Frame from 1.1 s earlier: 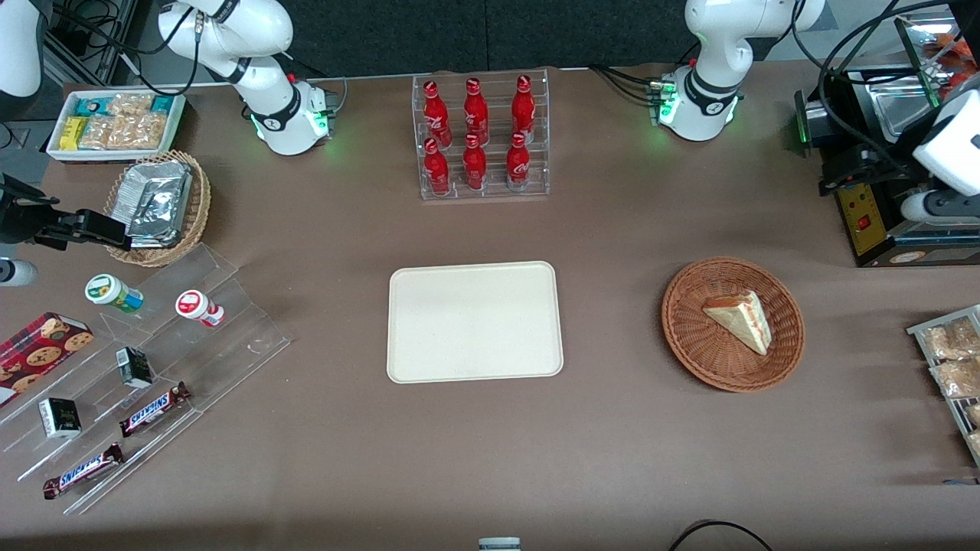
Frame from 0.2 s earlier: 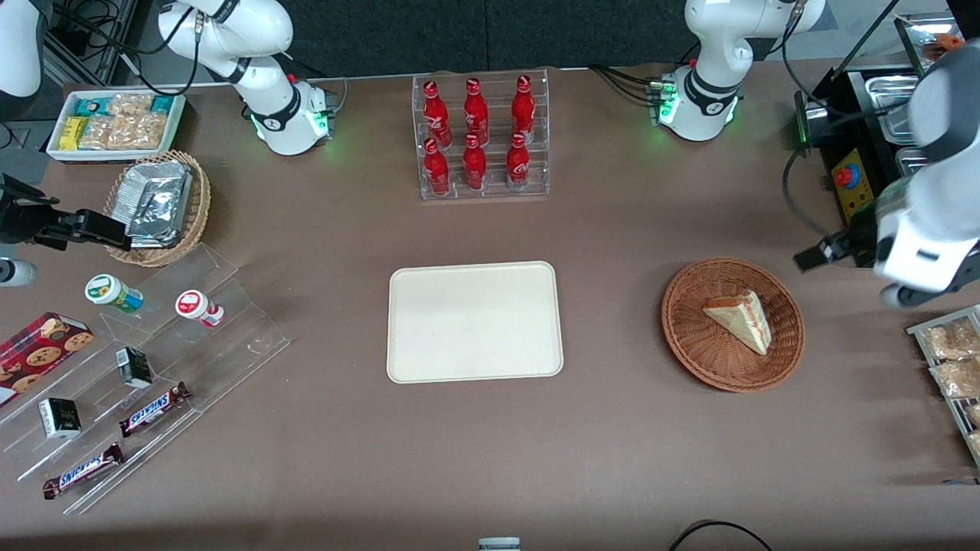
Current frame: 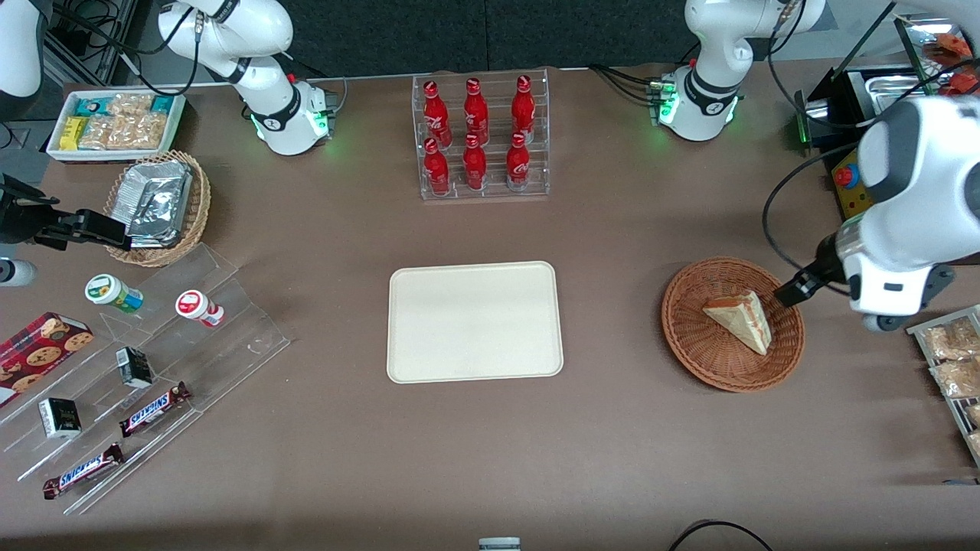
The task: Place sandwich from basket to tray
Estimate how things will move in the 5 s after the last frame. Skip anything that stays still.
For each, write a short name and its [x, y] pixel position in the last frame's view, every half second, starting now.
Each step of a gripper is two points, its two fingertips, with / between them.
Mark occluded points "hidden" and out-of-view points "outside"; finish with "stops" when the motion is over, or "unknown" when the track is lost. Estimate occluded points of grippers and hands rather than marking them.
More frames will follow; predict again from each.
triangular sandwich: [741, 320] [741, 320] [741, 320] [741, 320] [741, 320] [743, 323] [739, 321] [688, 298] [594, 288] [544, 302] [512, 313]
gripper: [780, 295]/[818, 262] [756, 315]/[779, 278] [749, 316]/[766, 280] [739, 317]/[756, 282] [733, 319]/[750, 285] [735, 312]/[743, 295] [742, 308]/[747, 301] [690, 275]/[695, 271] [590, 254]/[597, 251] [520, 271]/[527, 269] [504, 286]/[511, 284]

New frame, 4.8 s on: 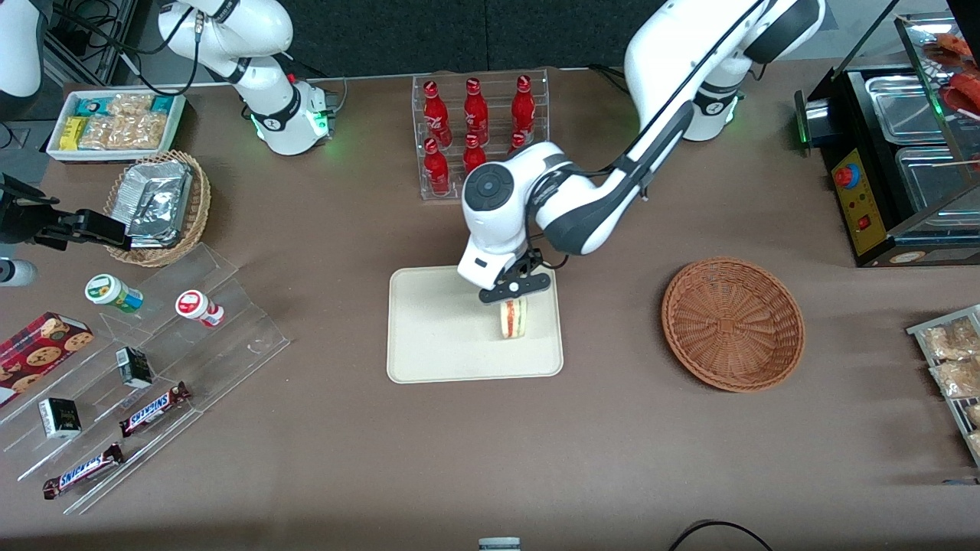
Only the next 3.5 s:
gripper: [508, 282]/[515, 280] [501, 292]/[507, 290] [490, 299]/[512, 293] [520, 299]/[563, 280] [626, 272]/[676, 247] [717, 242]/[775, 225] [807, 209]/[872, 204] [836, 186]/[900, 182]

